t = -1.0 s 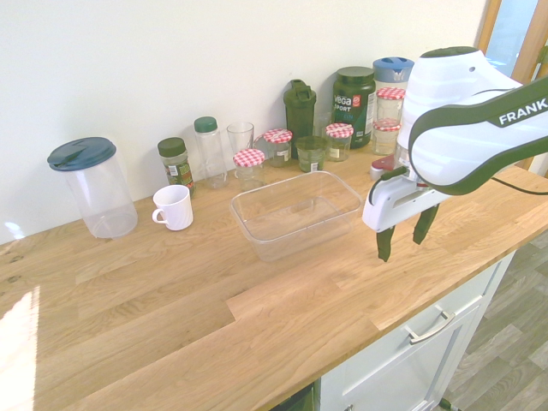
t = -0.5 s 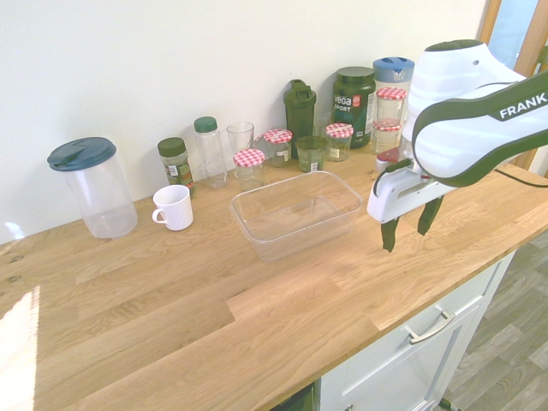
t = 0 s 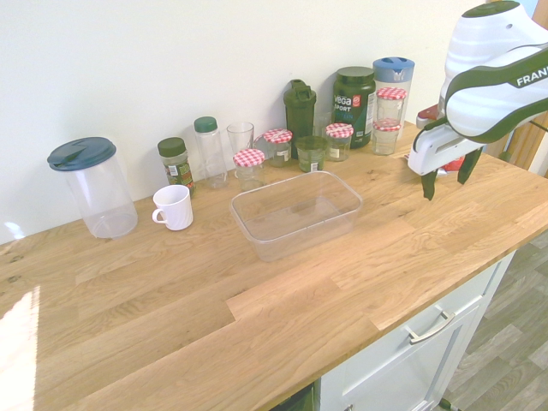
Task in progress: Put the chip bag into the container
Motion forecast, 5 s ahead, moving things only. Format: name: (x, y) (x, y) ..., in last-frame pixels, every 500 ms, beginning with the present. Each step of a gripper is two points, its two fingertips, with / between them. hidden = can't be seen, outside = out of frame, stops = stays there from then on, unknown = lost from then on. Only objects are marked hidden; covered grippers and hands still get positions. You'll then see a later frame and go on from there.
red chip bag: (438, 163) (438, 163) (438, 163) (440, 165) (441, 167) (440, 168) (409, 162) (364, 153) (314, 175) (297, 200) (287, 215)
robot gripper: (429, 199)/(462, 183) (423, 187)/(453, 169) (417, 176)/(445, 158) (421, 178)/(446, 160) (425, 178)/(444, 165) (432, 179)/(441, 171) (408, 168)/(413, 163) (367, 152)/(372, 147) (315, 175)/(320, 170) (293, 203)/(299, 198) (277, 236)/(287, 223)

